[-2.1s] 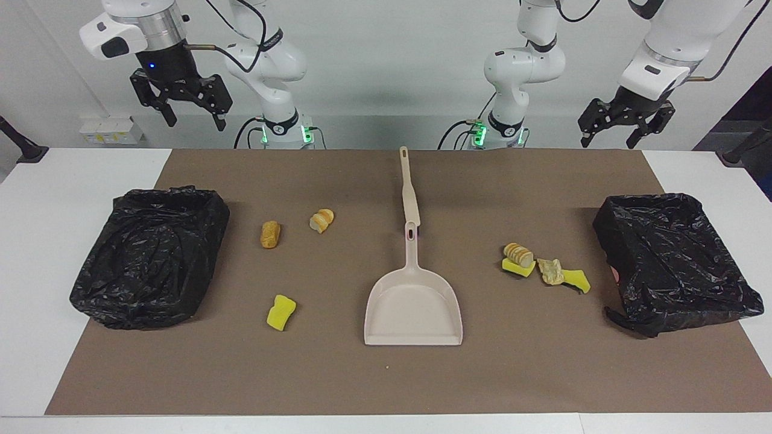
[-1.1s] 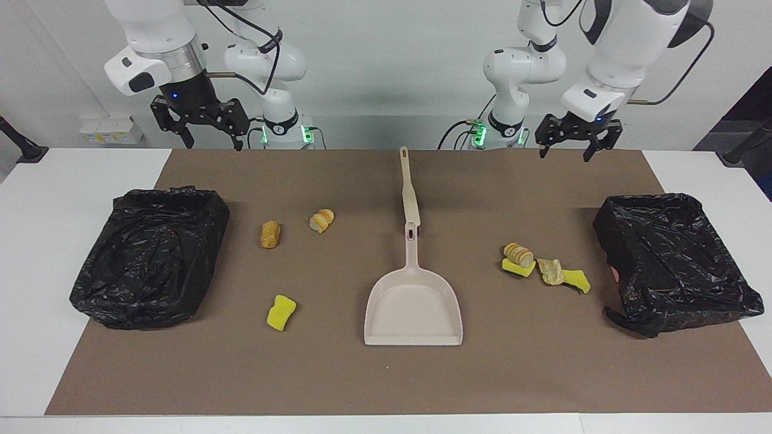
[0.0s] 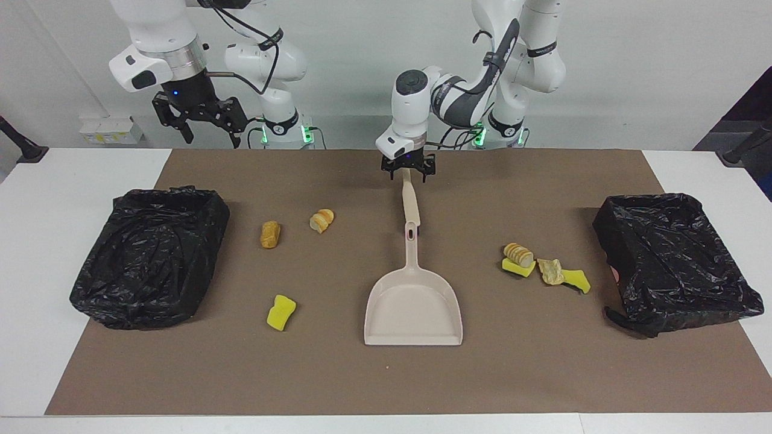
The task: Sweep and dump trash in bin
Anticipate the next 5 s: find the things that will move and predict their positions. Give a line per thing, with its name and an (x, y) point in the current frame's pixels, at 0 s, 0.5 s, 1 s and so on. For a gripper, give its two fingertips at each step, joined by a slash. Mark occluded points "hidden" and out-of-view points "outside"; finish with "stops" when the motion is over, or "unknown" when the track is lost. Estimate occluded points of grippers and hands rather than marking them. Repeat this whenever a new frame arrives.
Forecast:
beige hand brush with black bristles: (409, 193) (409, 193) (408, 194) (409, 197) (436, 190) (504, 190) (567, 228) (584, 252) (577, 254) (562, 252) (547, 246)
yellow sponge piece: (519, 268) (519, 268) (519, 268) (519, 268) (519, 268) (519, 268) (519, 268) (519, 268) (519, 268) (509, 264) (486, 256)
yellow sponge piece: (575, 280) (575, 280) (575, 280) (575, 280) (575, 280) (575, 280) (575, 280) (574, 279) (571, 278) (558, 275) (537, 273)
striped bread roll: (519, 254) (519, 254) (519, 254) (519, 254) (519, 254) (519, 254) (519, 254) (519, 254) (519, 254) (511, 251) (492, 245)
croissant piece: (550, 271) (550, 271) (550, 271) (550, 271) (550, 271) (550, 271) (550, 271) (550, 271) (550, 271) (536, 272) (504, 274)
robot's left gripper: (393, 178)/(423, 181) (388, 172)/(417, 175) (395, 171)/(415, 172) (404, 173)/(412, 174) (428, 159)/(437, 159) (496, 155)/(506, 155) (561, 193)/(571, 192) (571, 220)/(580, 219) (563, 223)/(572, 223) (543, 221)/(552, 221) (540, 212)/(549, 210)
robot's right gripper: (192, 141)/(235, 144) (192, 141)/(236, 144) (204, 143)/(248, 145) (224, 166)/(268, 167) (263, 204)/(306, 206) (329, 237)/(370, 238) (377, 255)/(415, 254) (395, 264)/(426, 262) (399, 264)/(424, 262) (402, 262)/(418, 261) (404, 260)/(416, 259)

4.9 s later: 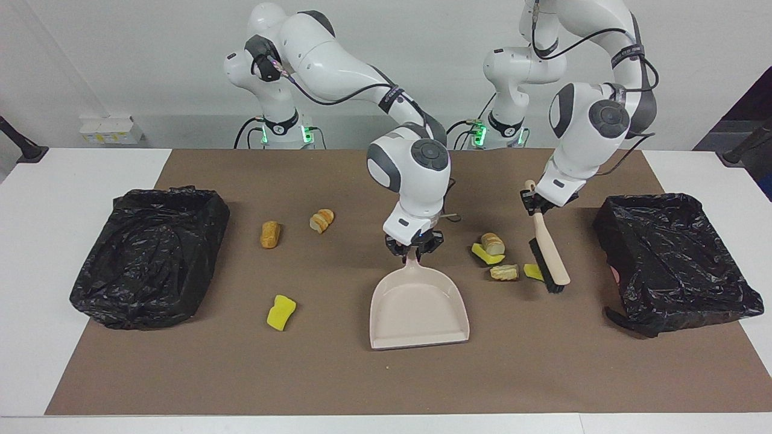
beige dustpan: (417, 301) (420, 301) (419, 296) (416, 287) (407, 279) stops
beige hand brush with black bristles: (545, 246) (551, 247) (531, 237) (520, 226) (553, 236) (544, 246) (508, 242) (470, 235) (459, 238) (515, 253) (555, 274)
yellow sponge piece: (486, 256) (486, 256) (486, 256) (486, 256) (486, 256) (485, 257) (480, 261) (446, 259) (421, 259) stops
yellow sponge piece: (536, 272) (541, 276) (535, 286) (530, 298) stops
striped bread roll: (492, 245) (492, 245) (492, 245) (492, 245) (492, 245) (491, 245) (485, 248) (450, 247) (428, 248) stops
croissant piece: (504, 272) (505, 277) (505, 278) (505, 276) (505, 276) (504, 277) (495, 283) (485, 288) stops
robot's left gripper: (531, 214)/(541, 213) (548, 213)/(557, 212) (518, 207)/(526, 208) (513, 187)/(521, 189) (552, 203)/(561, 203) (523, 213)/(531, 211) (492, 211)/(500, 209) (452, 205)/(461, 204) (434, 203)/(442, 203) (499, 214)/(509, 213) (561, 243)/(571, 243)
robot's right gripper: (405, 261)/(416, 260) (399, 258)/(411, 255) (383, 266)/(392, 259) (374, 268)/(379, 258) (365, 277)/(366, 266) stops

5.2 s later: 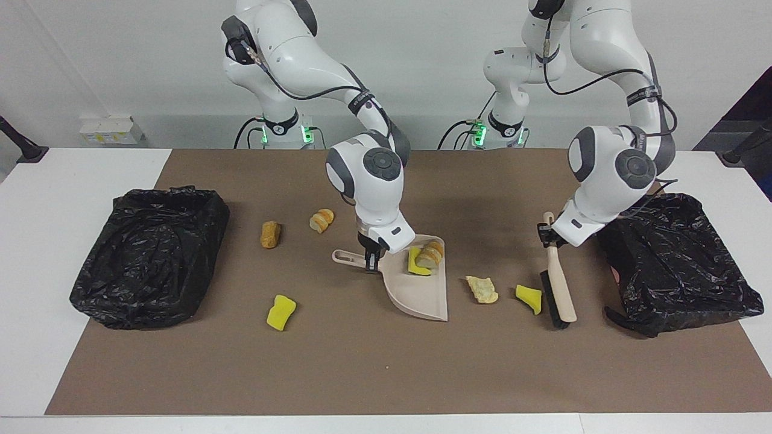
beige dustpan: (409, 275) (409, 275) (409, 275) (409, 276) (402, 279) (376, 277) (315, 269) (236, 257) (163, 240) (111, 227) (102, 234)
beige hand brush with black bristles: (556, 281) (495, 266) (461, 249) (452, 235) (460, 215) (447, 191) (441, 192) stops
yellow sponge piece: (417, 263) (417, 263) (412, 261) (406, 260) (397, 263) (370, 260) (311, 250) (235, 238) (166, 221) (115, 207) (112, 214)
yellow sponge piece: (530, 298) (480, 287) (441, 276) (421, 273) (416, 281) (391, 280) (330, 271) (251, 260) (176, 244) (120, 231) (110, 241)
striped bread roll: (431, 254) (431, 254) (425, 254) (419, 254) (412, 257) (388, 255) (332, 245) (258, 234) (189, 219) (138, 209) (133, 219)
croissant piece: (481, 289) (464, 295) (443, 301) (432, 303) (427, 307) (401, 308) (338, 301) (253, 290) (172, 272) (111, 257) (97, 266)
robot's left gripper: (548, 245)/(557, 245) (492, 235)/(501, 235) (439, 216)/(448, 217) (446, 202)/(456, 203) (460, 180)/(470, 180) (434, 156)/(443, 156) (436, 167)/(444, 167) (434, 171)/(442, 170) (433, 173)/(443, 173) (425, 175)/(452, 173) (464, 188)/(495, 187)
robot's right gripper: (370, 272)/(371, 262) (370, 272)/(371, 262) (371, 272)/(372, 262) (370, 273)/(370, 263) (367, 278)/(367, 267) (332, 276)/(334, 265) (267, 264)/(271, 253) (173, 253)/(180, 241) (109, 226)/(118, 216) (51, 206)/(62, 198) (51, 205)/(64, 197)

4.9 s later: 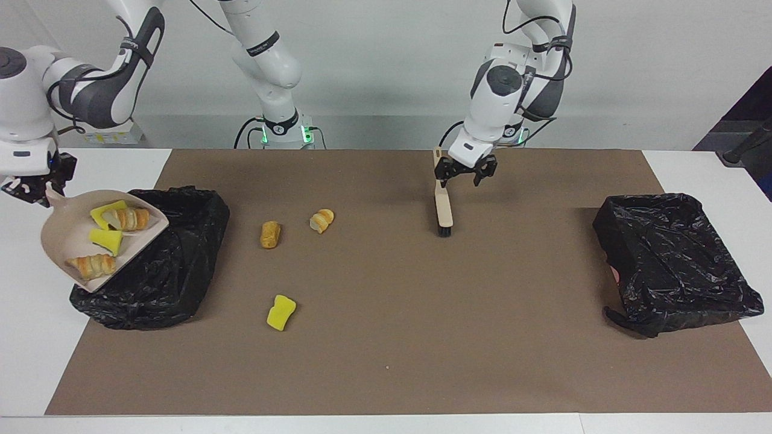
beige dustpan: (98, 234) (115, 234) (123, 225) (120, 214) (113, 214) (112, 215) (97, 207) (84, 207) (98, 241) (151, 275) (238, 319)
yellow sponge piece: (106, 213) (129, 217) (141, 210) (140, 200) (138, 203) (148, 215) (145, 216) (146, 226) hidden (148, 221) (144, 222)
yellow sponge piece: (105, 240) (125, 242) (135, 237) (133, 228) (130, 231) (144, 244) (142, 244) (141, 244) hidden hidden (141, 244)
striped bread roll: (128, 218) (149, 223) (159, 219) (157, 210) (156, 214) (178, 228) stops
croissant piece: (93, 265) (108, 266) (126, 266) (133, 264) (130, 268) (133, 272) (133, 272) (133, 272) (133, 272) hidden (133, 272)
robot's left gripper: (446, 187)/(477, 185) (511, 189)/(544, 190) (551, 160)/(590, 162) (567, 144)/(607, 146) (577, 146)/(618, 148) stops
robot's right gripper: (45, 205)/(58, 197) (68, 198)/(81, 191) (90, 189)/(104, 183) (83, 170)/(97, 164) (74, 177)/(89, 171) (74, 172)/(89, 165) (50, 161)/(65, 154) (32, 163)/(48, 155) (54, 191)/(71, 184) (120, 224)/(138, 219) (225, 263)/(241, 261)

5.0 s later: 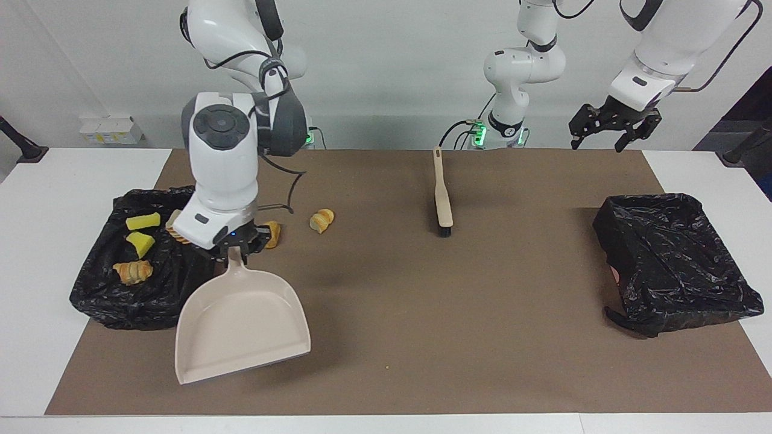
beige dustpan: (241, 321) (324, 330) (392, 321) (424, 313) (440, 309) (450, 309) (440, 314) stops
robot's right gripper: (229, 265)/(245, 262) (319, 283)/(333, 283) (395, 270)/(408, 271) (420, 263)/(432, 262) (433, 265)/(444, 264) (435, 266)/(447, 264) (425, 271)/(440, 271) (396, 277)/(426, 277) (407, 227)/(444, 230) (425, 185)/(460, 188) (430, 165)/(461, 168)

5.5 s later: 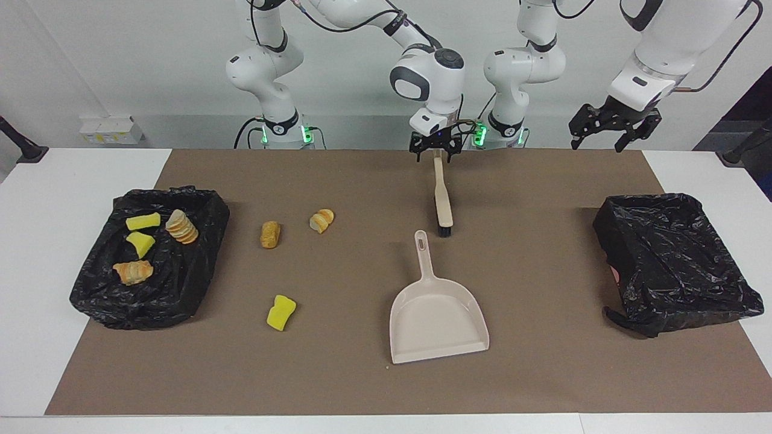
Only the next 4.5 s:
beige dustpan: (437, 315) (437, 315) (437, 315) (437, 315) (437, 315) (437, 315) (437, 315) (433, 313) (426, 305) (450, 257)
beige hand brush with black bristles: (443, 198) (443, 198) (442, 198) (442, 197) (410, 194) (354, 190) (295, 191) (272, 199) (274, 204) (311, 198)
golden-brown bread nugget: (270, 234) (270, 234) (270, 234) (270, 234) (270, 234) (270, 234) (270, 234) (271, 234) (275, 235) (310, 237)
robot's left gripper: (577, 146)/(617, 148) (577, 146)/(617, 148) (580, 155)/(623, 157) (551, 196)/(595, 201) (478, 236)/(519, 240) (417, 262)/(453, 263) (405, 259)/(438, 260) (421, 257)/(433, 258) (453, 247)/(464, 253) (500, 213)/(508, 222)
robot's right gripper: (420, 161)/(447, 162) (425, 162)/(449, 162) (425, 166)/(448, 165) (435, 168)/(443, 167) (416, 157)/(425, 158) (369, 156)/(377, 159) (314, 157)/(321, 162) (291, 164)/(299, 168) (291, 170)/(298, 174) (325, 162)/(333, 165)

